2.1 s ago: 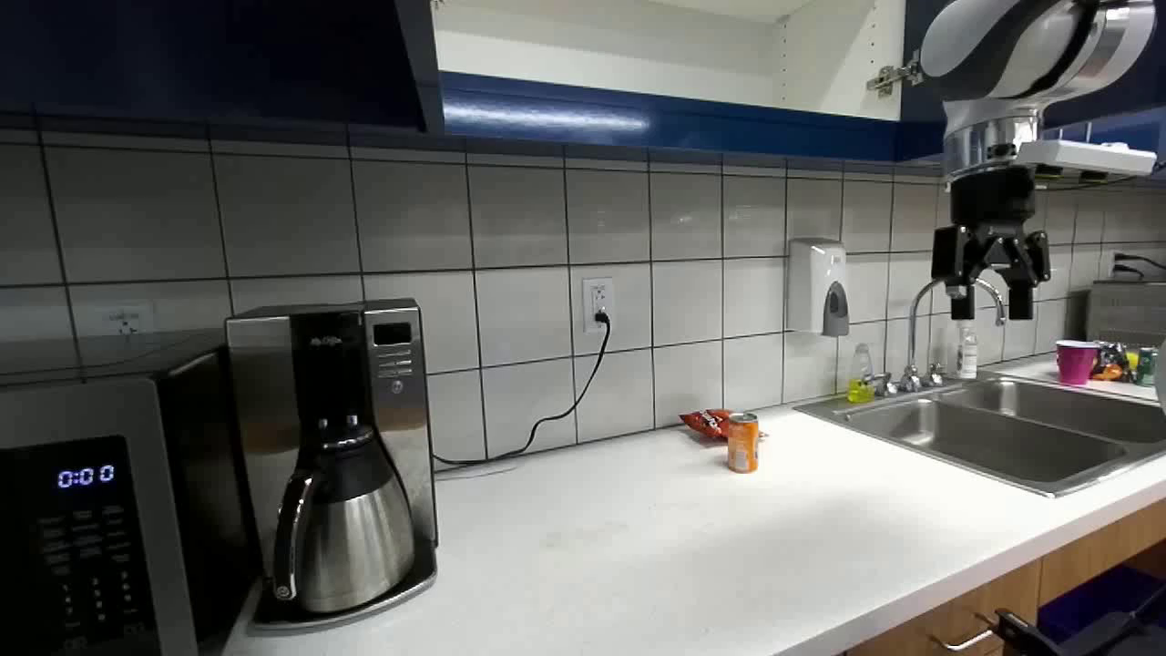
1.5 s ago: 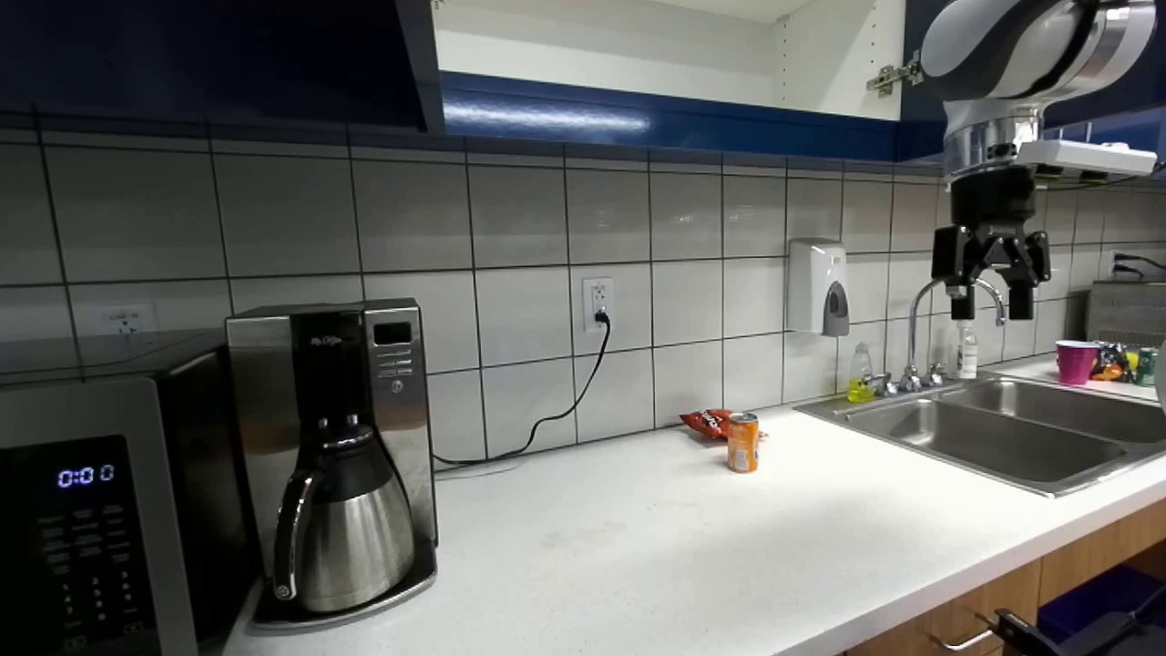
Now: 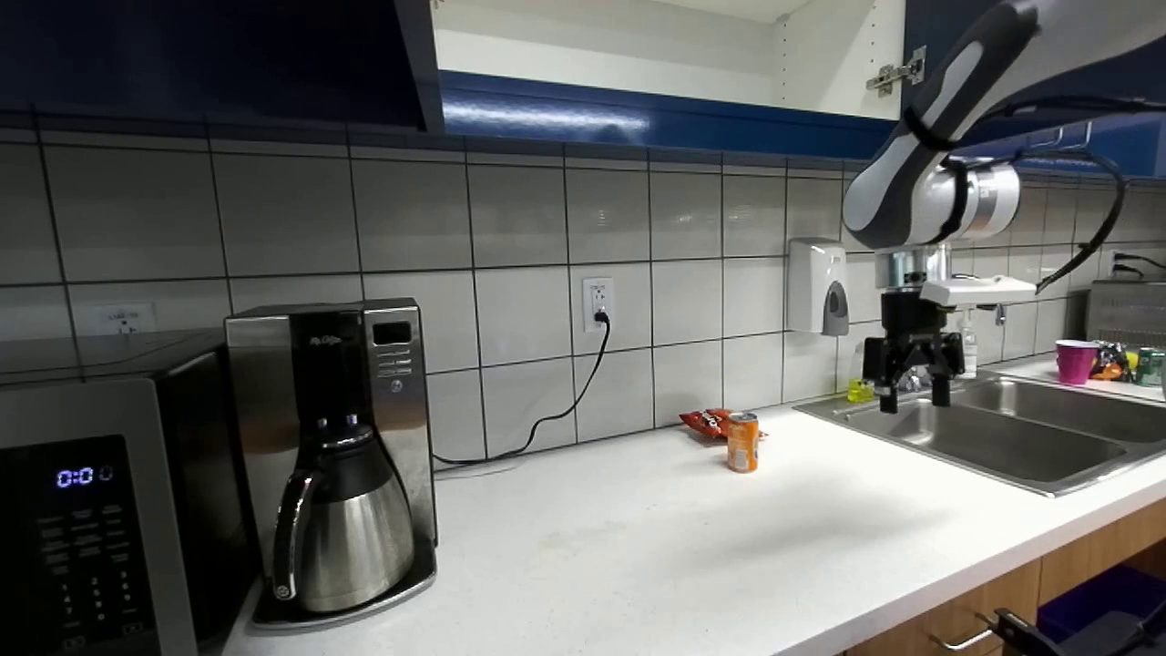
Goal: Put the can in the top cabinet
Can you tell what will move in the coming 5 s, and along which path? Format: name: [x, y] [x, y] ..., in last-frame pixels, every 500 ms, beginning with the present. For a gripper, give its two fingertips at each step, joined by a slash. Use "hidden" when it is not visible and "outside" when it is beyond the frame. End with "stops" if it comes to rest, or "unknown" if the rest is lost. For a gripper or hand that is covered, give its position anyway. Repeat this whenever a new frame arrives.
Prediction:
orange soda can: [741, 443] [741, 443] [741, 443] [741, 443] [741, 443] [742, 443] [743, 443] [745, 442] [776, 431] [800, 413] [823, 376]
gripper: [940, 406]/[895, 413] [873, 444]/[833, 455] [822, 451]/[786, 464] [794, 445]/[759, 457] [779, 439]/[743, 450] [769, 435]/[733, 446] [759, 437]/[731, 446] [756, 438]/[732, 445] [786, 434]/[761, 440] [814, 413]/[788, 421] [833, 389]/[806, 396]

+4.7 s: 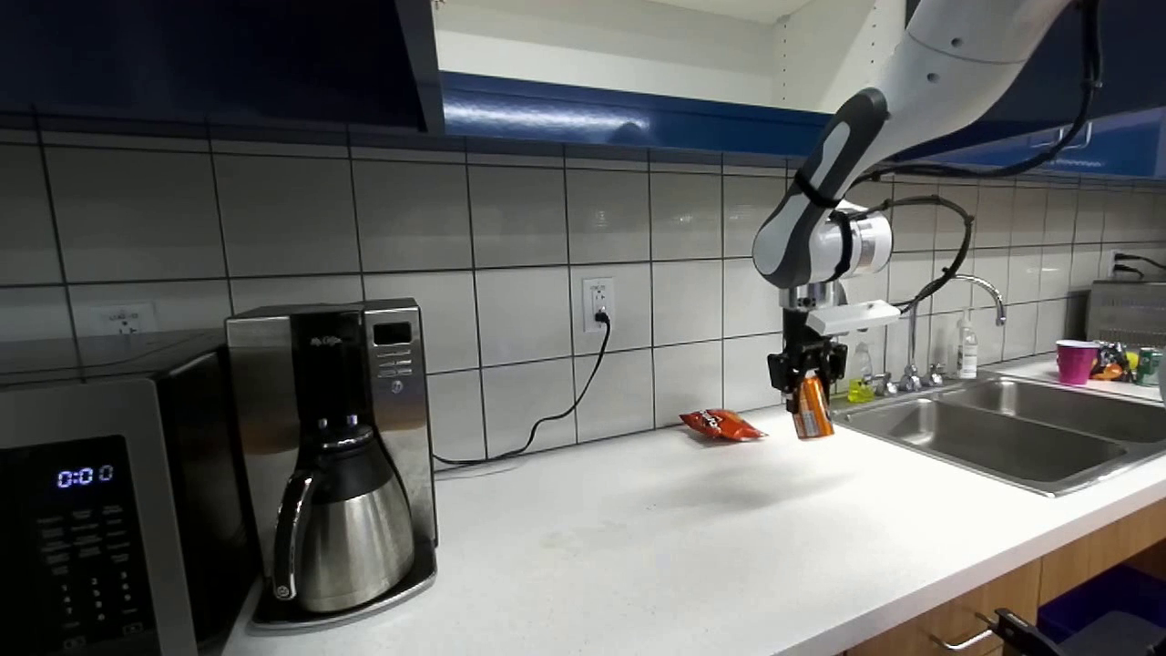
orange soda can: [809, 405] [835, 351] [856, 292] [842, 200] [828, 108] [809, 32] [775, 32] [751, 50] [738, 66] stops
gripper: [822, 405]/[795, 413] [846, 369]/[818, 375] [875, 292]/[843, 295] [877, 168]/[843, 170] [858, 78]/[823, 78] [828, 30]/[792, 28] [794, 28]/[759, 26] [764, 61]/[731, 60] [755, 72]/[723, 71] [753, 75]/[720, 75] [765, 74]/[717, 74]

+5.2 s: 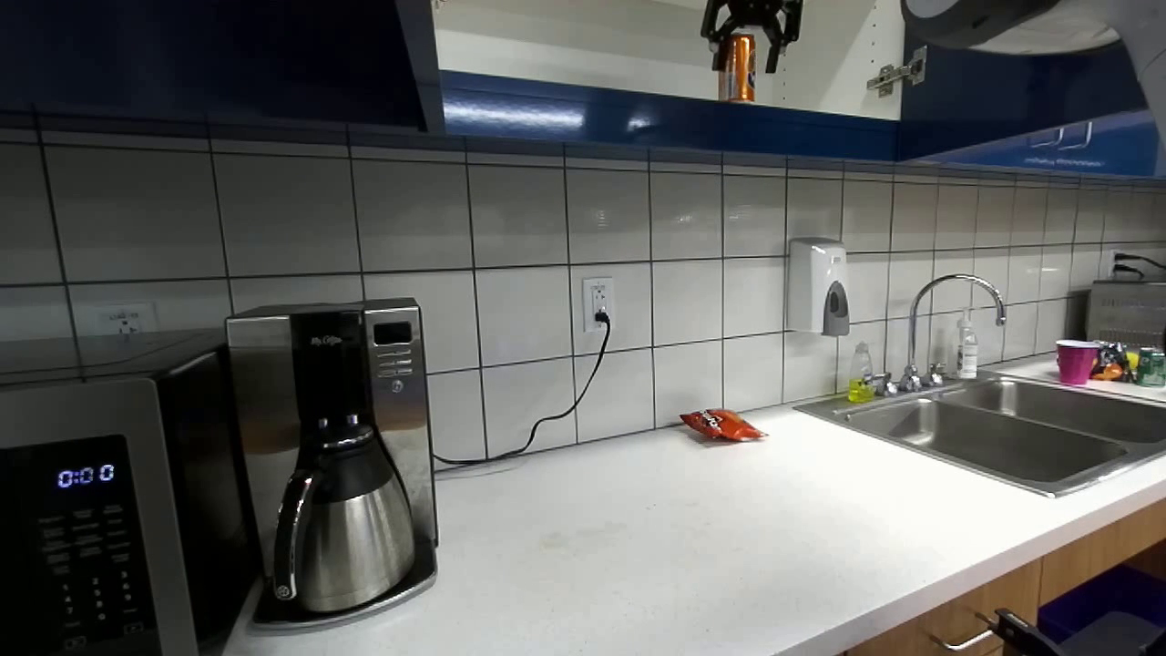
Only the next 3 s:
gripper: [769, 72]/[721, 71] [798, 57]/[747, 54] [821, 50]/[772, 46] [843, 40]/[798, 31] [870, 52]/[825, 40] [884, 119]/[838, 108] [894, 223]/[849, 217]

